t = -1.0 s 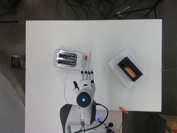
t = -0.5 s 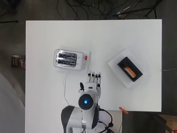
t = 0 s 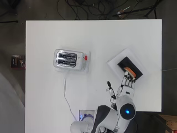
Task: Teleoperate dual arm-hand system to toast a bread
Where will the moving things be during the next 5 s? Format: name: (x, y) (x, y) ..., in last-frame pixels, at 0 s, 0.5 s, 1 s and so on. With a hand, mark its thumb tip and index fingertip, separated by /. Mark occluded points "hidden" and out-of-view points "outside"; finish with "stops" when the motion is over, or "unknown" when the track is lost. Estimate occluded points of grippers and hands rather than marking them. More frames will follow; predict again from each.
slice of bread: (130, 72) (130, 72) (130, 72) hidden (130, 72) (129, 73) (126, 72) (117, 66) (90, 56) hidden hidden
five-fingered robot hand: (108, 81)/(126, 72) (123, 81)/(137, 74) (122, 76)/(132, 67) (111, 71)/(119, 59) (125, 77)/(134, 67) (127, 75)/(133, 69) (125, 75)/(127, 68) (115, 68)/(117, 61) (88, 59)/(87, 51) (72, 56)/(71, 49) (63, 59)/(63, 50)

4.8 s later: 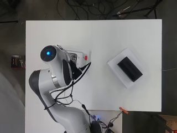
five-fingered robot hand: (62, 60)/(61, 50) (66, 59)/(66, 51) (68, 59)/(68, 52) (67, 59)/(68, 53) (66, 57)/(72, 49) (82, 55)/(93, 45) (88, 55)/(97, 47) (86, 53)/(96, 47) (86, 58)/(96, 49) (87, 56)/(97, 47) (88, 54)/(97, 46)

